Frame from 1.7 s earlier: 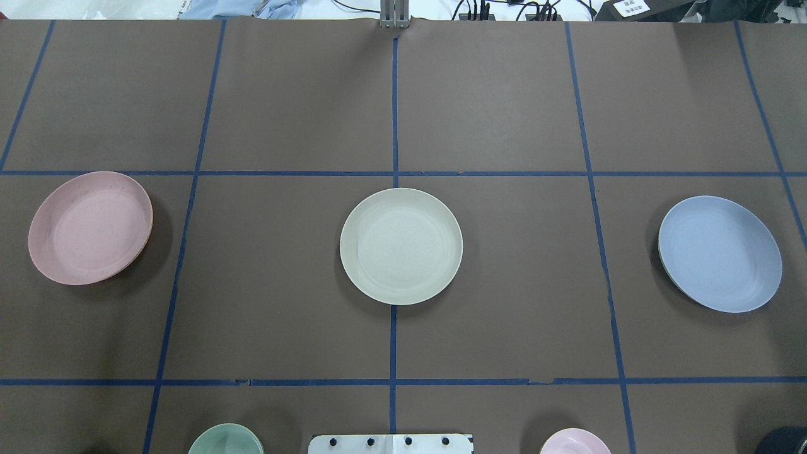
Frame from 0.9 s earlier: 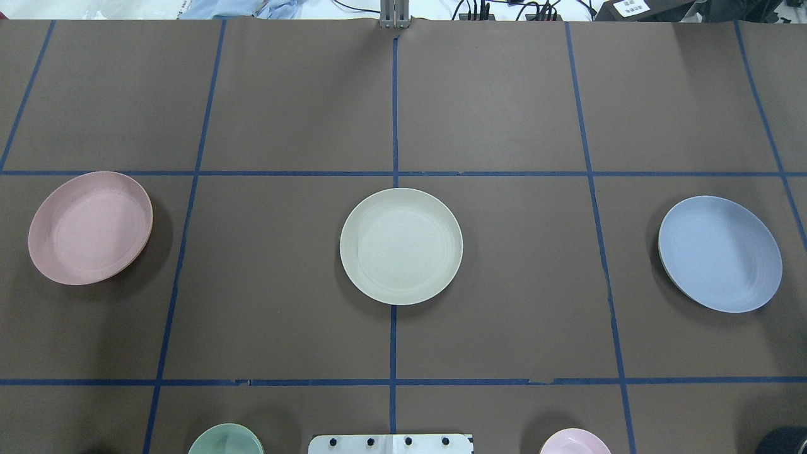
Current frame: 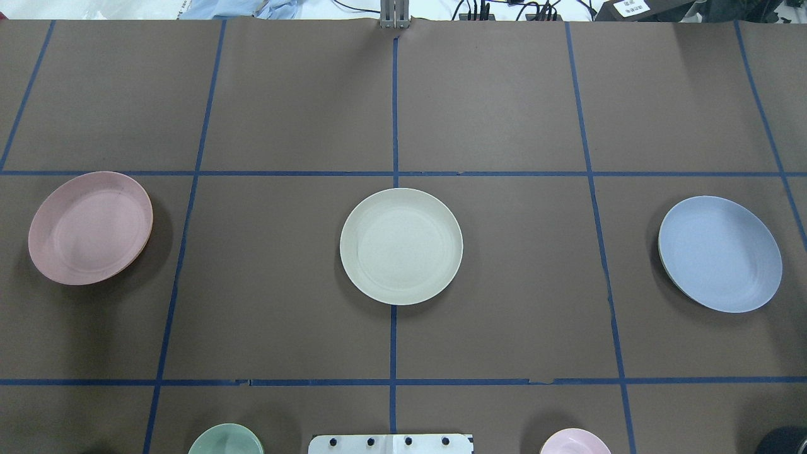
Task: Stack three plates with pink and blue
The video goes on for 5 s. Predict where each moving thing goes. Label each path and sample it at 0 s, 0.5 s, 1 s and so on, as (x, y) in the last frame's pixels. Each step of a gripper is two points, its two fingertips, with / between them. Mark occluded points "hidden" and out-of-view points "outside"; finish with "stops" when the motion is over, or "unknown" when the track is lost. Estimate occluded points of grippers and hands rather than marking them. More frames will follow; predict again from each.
pink plate: (91, 228) (91, 228) (91, 228) (94, 228) (98, 232) (100, 219) (125, 187) (175, 154) (268, 174) (337, 195) (372, 219)
robot's left gripper: outside outside/(32, 206) (12, 216)/(47, 213) (35, 226)/(57, 226) (45, 227)/(48, 227) (35, 226)/(37, 225) (65, 180)/(67, 180) (116, 159)/(118, 158) (194, 183)/(196, 182) (282, 213)/(284, 212) (314, 236)/(316, 235)
robot's right gripper: outside outside outside outside outside outside (789, 215)/outside (751, 226)/(791, 226) (751, 238)/(787, 238) (755, 240)/(776, 240) (761, 237)/(763, 237)

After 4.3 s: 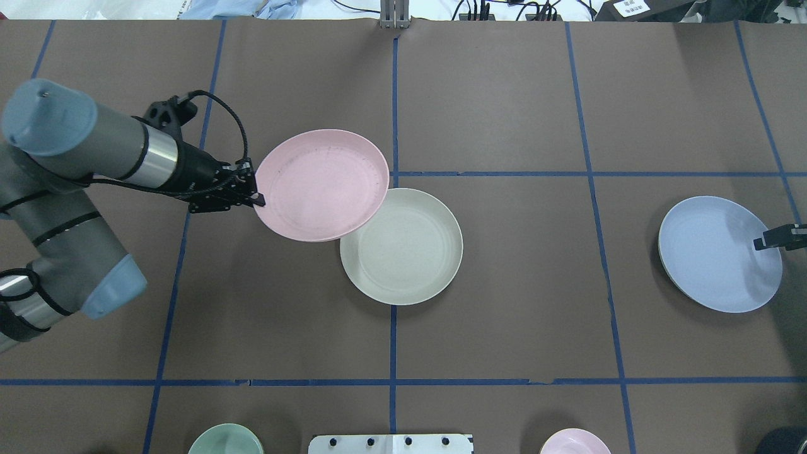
pink plate: (322, 185) (357, 209) (392, 232) (403, 240) (404, 242) (405, 243) (405, 243) (405, 243) (405, 243) (405, 243) hidden
blue plate: (720, 253) (715, 249) (710, 245) (708, 232) (707, 216) (681, 198) (582, 197) (477, 210) (441, 228) (406, 247) (402, 247)
robot's left gripper: (257, 202)/(259, 200) (301, 224)/(303, 223) (334, 253)/(336, 251) (340, 256)/(344, 254) (329, 257)/(352, 242) (280, 238)/(324, 218) (192, 210)/(241, 202) (97, 177)/(148, 182) (61, 162)/(113, 171) stops
robot's right gripper: (752, 240)/(785, 240) (762, 238)/(764, 238) (758, 234)/(760, 234) (769, 221)/(770, 221) (768, 208)/(770, 208) (741, 190)/(743, 190) (644, 197)/(645, 198) (523, 212)/(525, 212) (470, 246)/(472, 246) (463, 246)/(465, 247) (463, 239)/(466, 240)

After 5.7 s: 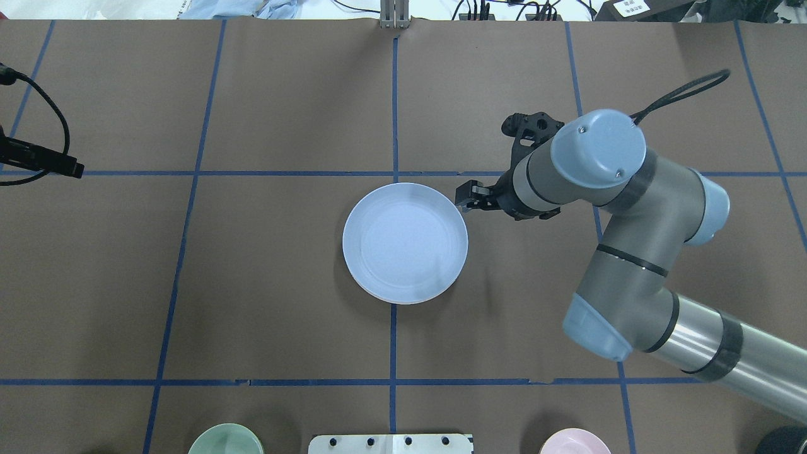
robot's left gripper: (24, 158)/(76, 171) outside outside outside outside outside outside outside outside outside outside
robot's right gripper: (469, 204)/(512, 211) (567, 153)/(619, 150) (734, 158)/(784, 145) outside outside outside outside outside outside stops

